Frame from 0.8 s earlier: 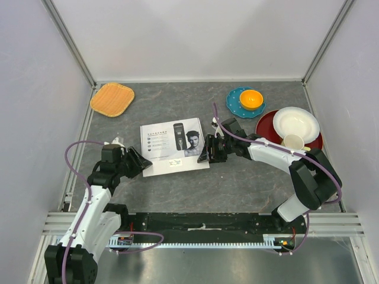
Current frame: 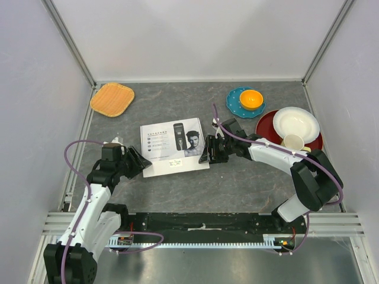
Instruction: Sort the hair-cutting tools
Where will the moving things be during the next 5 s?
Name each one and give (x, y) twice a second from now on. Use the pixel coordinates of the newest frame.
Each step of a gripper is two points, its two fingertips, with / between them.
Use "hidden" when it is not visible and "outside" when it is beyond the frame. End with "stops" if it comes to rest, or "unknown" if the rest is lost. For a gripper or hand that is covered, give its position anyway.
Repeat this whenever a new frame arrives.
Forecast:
robot's left gripper: (143, 169)/(150, 163) (142, 170)/(150, 164) (142, 170)/(149, 165) (144, 174)/(149, 170) (142, 155)/(147, 150) (154, 155)/(159, 151) (161, 153)/(166, 150) (160, 124)/(166, 121) (161, 119)/(167, 117) (161, 127)/(164, 125) (152, 134)/(154, 132)
robot's right gripper: (200, 162)/(208, 163) (201, 162)/(208, 163) (201, 162)/(208, 162) (204, 162)/(210, 162) (197, 152)/(205, 151) (198, 159)/(204, 159) (183, 156)/(188, 155) (177, 167)/(181, 166) (185, 176)/(189, 175) (193, 164)/(196, 164) (193, 162)/(195, 162)

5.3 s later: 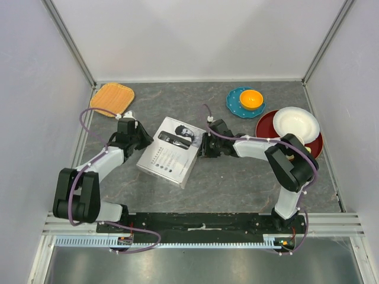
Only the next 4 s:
white hair clipper box: (172, 152) (185, 151) stops
robot's left gripper: (151, 141)/(154, 140) (161, 150)/(163, 149) (162, 149)/(164, 148) (147, 153)/(150, 151) (155, 172)/(157, 170) (163, 176)/(164, 176) (156, 172)/(162, 168) (133, 150)/(150, 143) (125, 147)/(144, 141)
robot's right gripper: (198, 155)/(202, 156) (214, 134)/(217, 135) (209, 130)/(210, 130) (225, 131)/(226, 131) (219, 170)/(221, 170) (212, 175)/(213, 175) (219, 166)/(224, 167) (239, 133)/(260, 137) (253, 120)/(275, 126)

